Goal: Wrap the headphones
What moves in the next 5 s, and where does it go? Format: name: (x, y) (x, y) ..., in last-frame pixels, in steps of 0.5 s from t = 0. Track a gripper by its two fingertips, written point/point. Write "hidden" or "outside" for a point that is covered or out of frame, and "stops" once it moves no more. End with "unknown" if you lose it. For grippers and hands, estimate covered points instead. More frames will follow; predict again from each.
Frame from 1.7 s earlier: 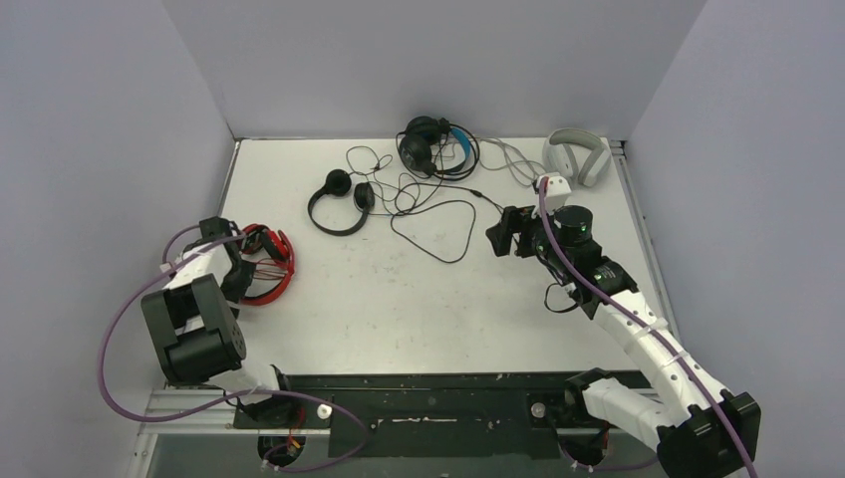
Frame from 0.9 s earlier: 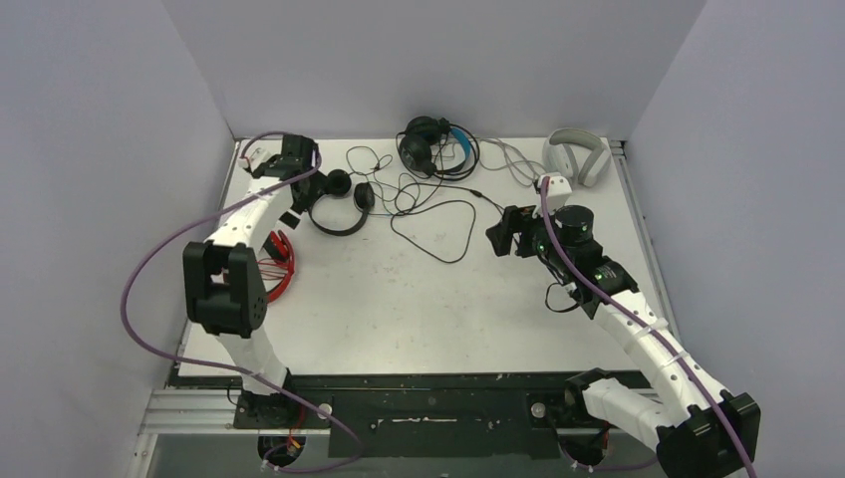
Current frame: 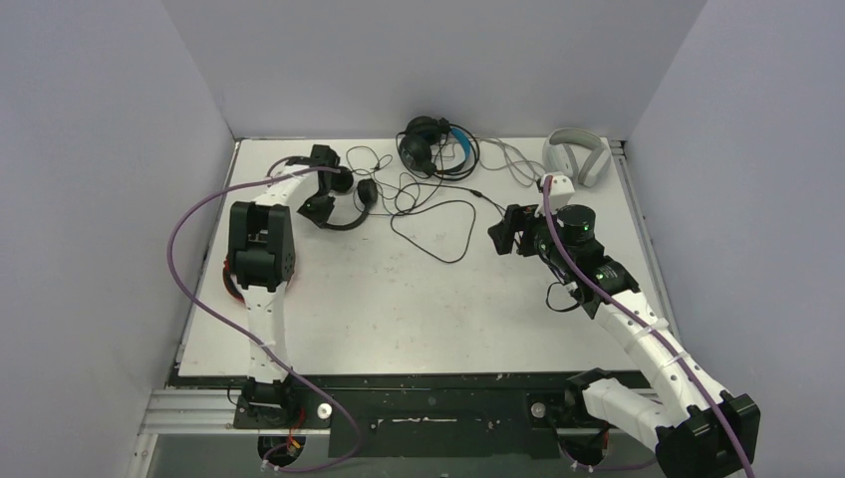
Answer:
small black headphones: (343, 198) (342, 185) (386, 219) (412, 255) (433, 284) (435, 290) (438, 299) (435, 301) (433, 299) (419, 287) (408, 253)
robot's left gripper: (321, 228)/(322, 225) (291, 209)/(293, 208) (353, 218)/(356, 218) (395, 271)/(397, 272) (402, 264)/(404, 265) (400, 267)/(402, 268) (394, 274)/(409, 283) (392, 285)/(414, 295) (397, 285)/(403, 288) (384, 276)/(387, 276) (352, 230)/(355, 231)
robot's right gripper: (491, 230)/(522, 225) (490, 230)/(520, 224) (470, 227)/(498, 212) (452, 255)/(485, 238) (453, 280)/(480, 266) (457, 279)/(467, 273) (462, 287)/(472, 281) (458, 289)/(468, 283) (457, 289)/(467, 283) (453, 280)/(492, 261) (466, 257)/(508, 242)

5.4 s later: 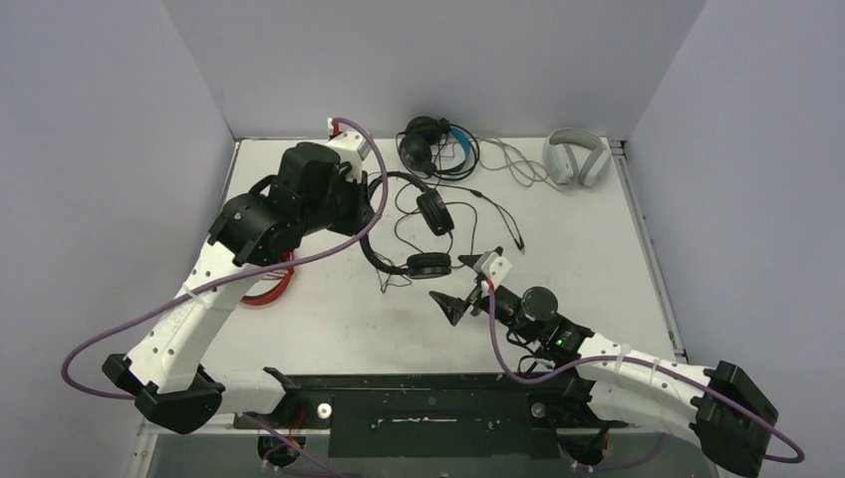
small black headphones: (405, 224) (413, 222) (414, 211) (416, 213) (417, 228) (409, 228) (388, 222) (371, 230) (374, 223) (370, 181) (343, 86)
robot's left gripper: (372, 215)/(375, 216) (386, 215)/(389, 216) (384, 205)/(387, 205) (388, 206)/(391, 207) (402, 241)/(405, 241) (383, 213)/(385, 212) (338, 194)/(341, 193) (320, 215)/(323, 216) (328, 223)/(331, 225) (337, 198)/(340, 198) (314, 124)/(318, 124)
robot's right gripper: (430, 290)/(458, 256) (386, 285)/(402, 242) (426, 303)/(446, 262) (392, 290)/(397, 272) (432, 232)/(433, 229) (420, 258)/(421, 255) (376, 299)/(377, 293) (407, 225)/(409, 222) (430, 286)/(436, 271) (410, 317)/(422, 279) (380, 308)/(386, 281)

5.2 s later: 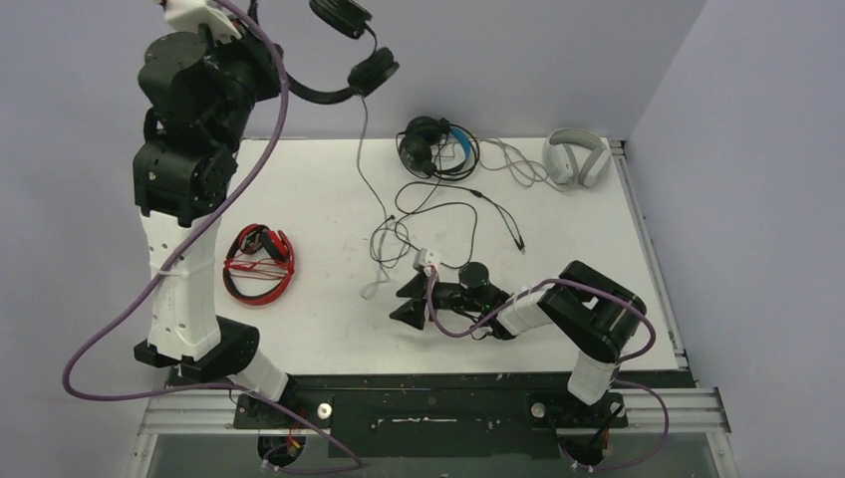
small black headphones: (330, 41) (300, 29) (281, 19) (283, 13) (234, 17) (196, 20) (192, 19) (232, 30) (297, 66) (339, 105) (359, 134)
robot's left gripper: (274, 47)/(278, 46) (198, 32)/(203, 30) (201, 27)/(206, 25) (202, 21)/(206, 19) (160, 24)/(164, 21) (86, 56)/(90, 51) (95, 60)/(99, 55) (156, 51)/(161, 47) (247, 67)/(251, 65) (309, 125)/(313, 123) (330, 146)/(333, 144)
robot's right gripper: (390, 312)/(396, 292) (427, 274)/(442, 255) (382, 230)/(403, 207) (357, 214)/(372, 191) (407, 211)/(408, 210) (557, 215)/(559, 216) (653, 137)/(655, 139) (518, 201)/(563, 200) (435, 230)/(463, 202) (382, 220)/(402, 186) (379, 254)/(380, 252)

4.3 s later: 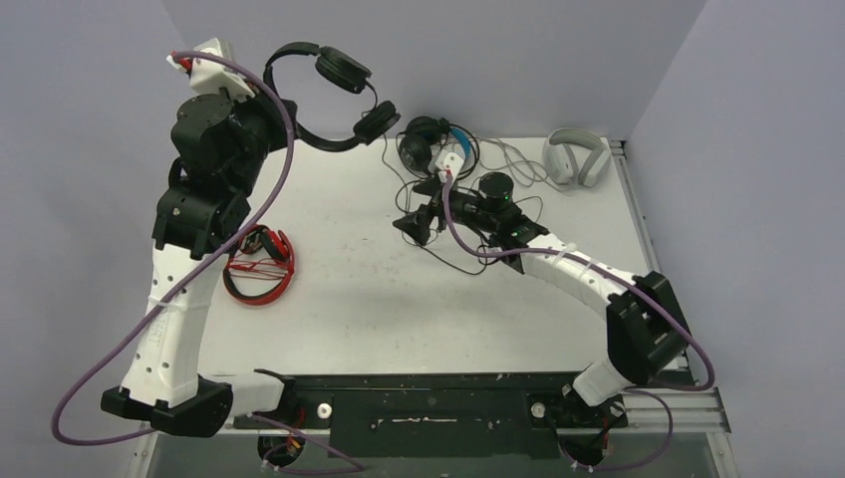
small black headphones: (331, 96) (353, 123) (365, 164) (375, 206) (384, 243) (393, 267) (408, 253) (414, 242) (416, 227) (418, 212) (404, 178)
robot's left gripper: (290, 103)/(293, 102) (324, 137)/(327, 136) (335, 185)/(338, 183) (333, 207)/(336, 207) (348, 230)/(351, 232) (366, 248)/(368, 250) (387, 234)/(389, 235) (390, 230)/(393, 231) (391, 229)/(394, 230) (394, 214)/(397, 214) (377, 185)/(380, 184)
robot's right gripper: (393, 223)/(412, 189) (384, 218)/(387, 214) (362, 292)/(362, 290) (400, 235)/(401, 232) (421, 229)/(422, 226) (445, 215)/(449, 210) (435, 223)/(444, 209) (467, 240)/(492, 220) (441, 261)/(466, 231) (423, 229)/(425, 226) (389, 275)/(390, 272)

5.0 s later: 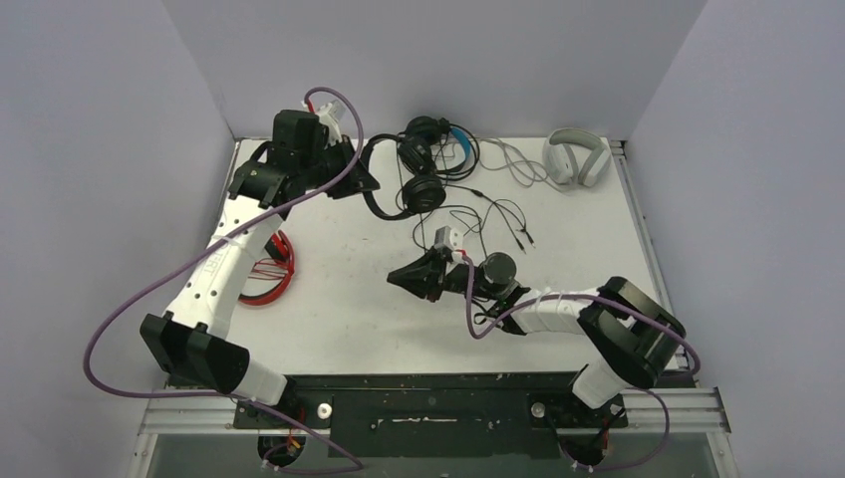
small black headphones: (403, 176) (383, 172) (372, 183) (379, 204) (383, 229) (384, 255) (386, 258) (393, 248) (401, 236) (414, 193) (385, 118)
robot's left gripper: (376, 185)/(379, 185) (350, 180)/(353, 179) (324, 181)/(328, 180) (318, 189)/(322, 189) (341, 212)/(344, 214) (346, 236)/(348, 238) (355, 243)/(358, 245) (358, 232)/(361, 234) (370, 228)/(373, 230) (398, 191)/(401, 191) (364, 129)/(367, 128)
robot's right gripper: (387, 278)/(387, 275) (367, 280)/(369, 272) (367, 271)/(369, 263) (379, 241)/(379, 239) (396, 227)/(396, 225) (429, 236)/(432, 232) (450, 243)/(459, 232) (443, 275)/(465, 244) (434, 242)/(451, 221) (413, 250)/(420, 237) (397, 276)/(398, 274)

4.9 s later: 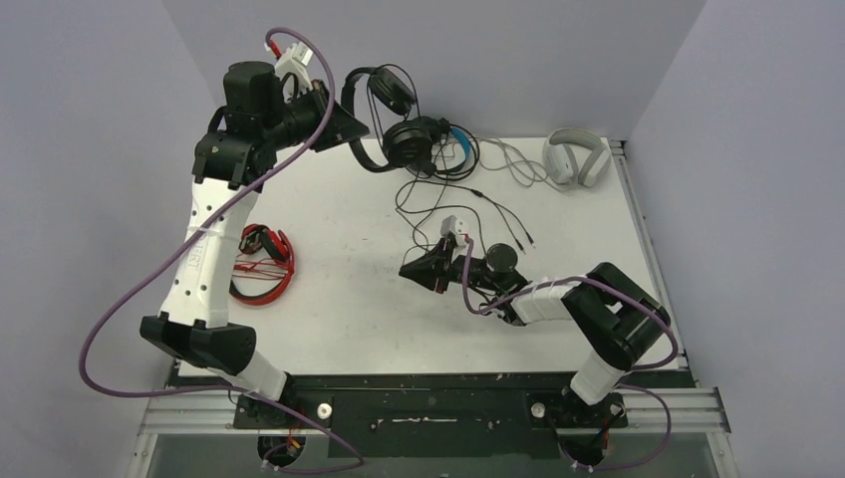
small black headphones: (387, 119) (369, 109) (351, 99) (351, 103) (345, 112) (355, 160) (372, 189) (385, 193) (398, 197) (399, 189) (395, 176)
robot's left gripper: (366, 129)/(368, 129) (337, 120)/(339, 118) (322, 124)/(325, 122) (335, 131)/(336, 129) (315, 136)/(318, 133) (314, 165)/(317, 165) (344, 211)/(347, 212) (377, 240)/(379, 242) (391, 212)/(393, 211) (387, 192)/(389, 191) (379, 185)/(381, 184)
robot's right gripper: (399, 271)/(400, 269) (397, 292)/(397, 290) (382, 298)/(382, 295) (405, 297)/(407, 295) (378, 314)/(379, 311) (385, 265)/(386, 262) (443, 195)/(445, 193) (468, 186)/(470, 185) (423, 252)/(425, 250) (408, 244)/(412, 236) (406, 224)/(410, 214)

